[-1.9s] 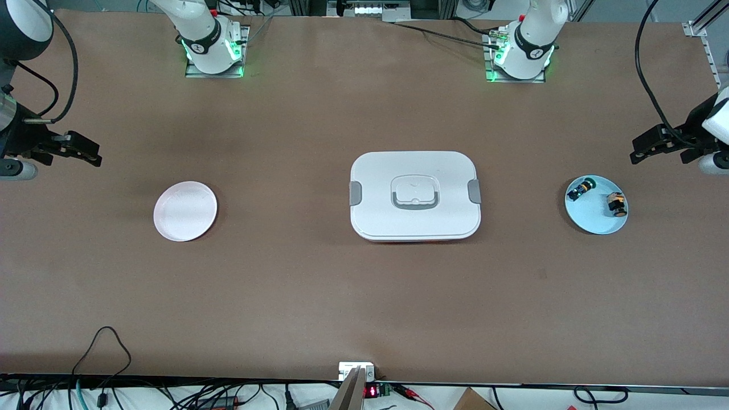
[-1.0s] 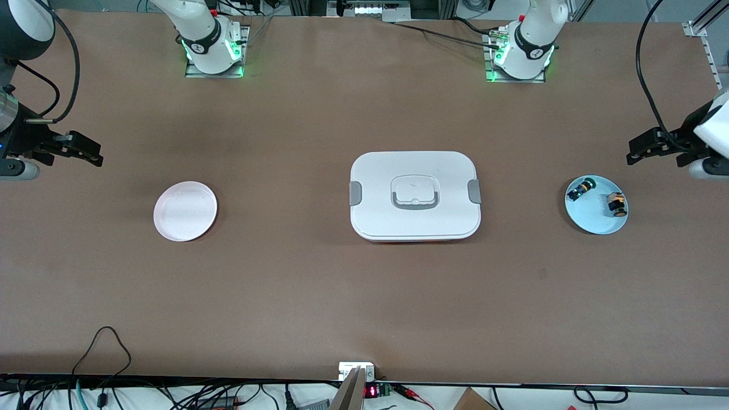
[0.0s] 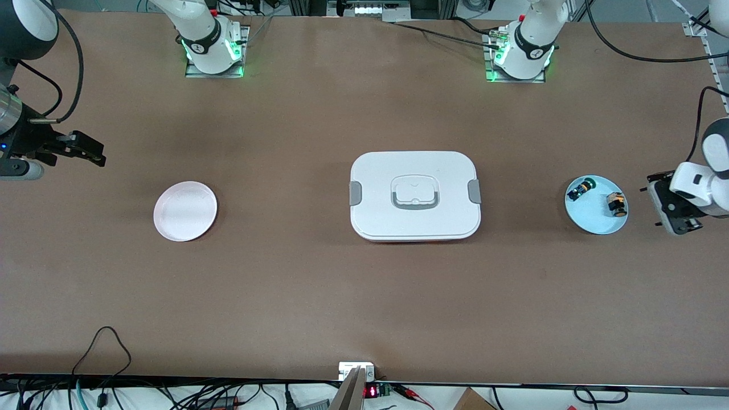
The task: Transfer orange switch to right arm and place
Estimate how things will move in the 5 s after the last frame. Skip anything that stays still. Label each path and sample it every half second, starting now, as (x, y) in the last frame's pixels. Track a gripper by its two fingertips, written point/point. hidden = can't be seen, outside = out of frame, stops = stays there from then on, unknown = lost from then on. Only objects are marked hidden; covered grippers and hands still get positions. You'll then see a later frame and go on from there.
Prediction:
orange and black switch: (616, 204) (616, 204) (616, 204) (616, 204) (616, 204) (613, 204) (599, 206) (530, 194) (461, 183) (411, 168) (386, 164)
robot's left gripper: (644, 192)/(658, 223) (632, 194)/(639, 224) (624, 192)/(629, 221) (618, 191)/(624, 218) (614, 191)/(620, 219) (612, 196)/(616, 217) (595, 199)/(602, 221) (535, 198)/(542, 223) (461, 170)/(462, 200) (401, 147)/(401, 182) (380, 145)/(382, 180)
robot's right gripper: (56, 162)/(101, 163) (61, 163)/(105, 163) (96, 166)/(135, 162) (148, 172)/(177, 164) (188, 171)/(208, 162) (226, 174)/(235, 166) (271, 168)/(277, 157) (316, 161)/(318, 147) (339, 168)/(338, 154) (354, 171)/(355, 158) (361, 169)/(360, 158)

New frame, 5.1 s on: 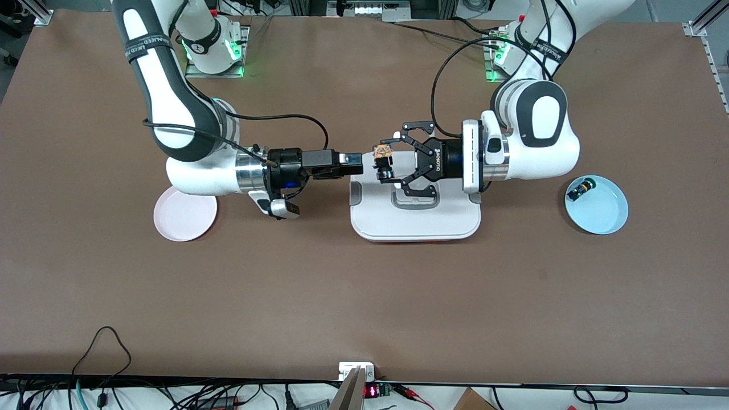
orange and black switch: (383, 164) (381, 165) (380, 166) (380, 167) (381, 167) (381, 165) (379, 168) (344, 185) (290, 191) (239, 190) (196, 203)
robot's left gripper: (379, 144)/(380, 179) (375, 146)/(376, 181) (375, 148)/(377, 183) (375, 148)/(377, 183) (375, 149)/(377, 184) (378, 143)/(381, 188) (426, 161)/(430, 207) (545, 192)/(555, 233) (604, 199)/(622, 236) (668, 192)/(704, 218) (664, 170)/(708, 181)
robot's right gripper: (363, 168)/(362, 159) (370, 166)/(371, 159) (373, 161)/(374, 154) (379, 156)/(380, 152) (380, 157)/(379, 152) (380, 155)/(380, 149) (379, 159)/(379, 153) (348, 175)/(348, 169) (284, 184)/(286, 178) (233, 182)/(238, 174) (180, 206)/(183, 195)

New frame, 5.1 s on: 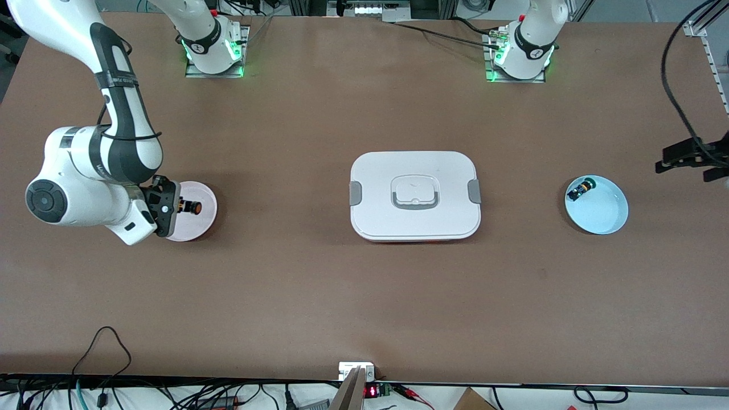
robot's left gripper: (656, 169)/(701, 176) (635, 166)/(679, 163) (632, 166)/(676, 163) (634, 168)/(678, 166) stops
robot's right gripper: (175, 211)/(177, 199) (173, 218)/(172, 207) (178, 218)/(178, 207) (169, 225)/(175, 201) (154, 216)/(178, 193) (159, 191)/(188, 180) (137, 158)/(170, 151) (67, 172)/(113, 170) (41, 171)/(86, 173) (48, 162)/(92, 164) (52, 160)/(95, 162)

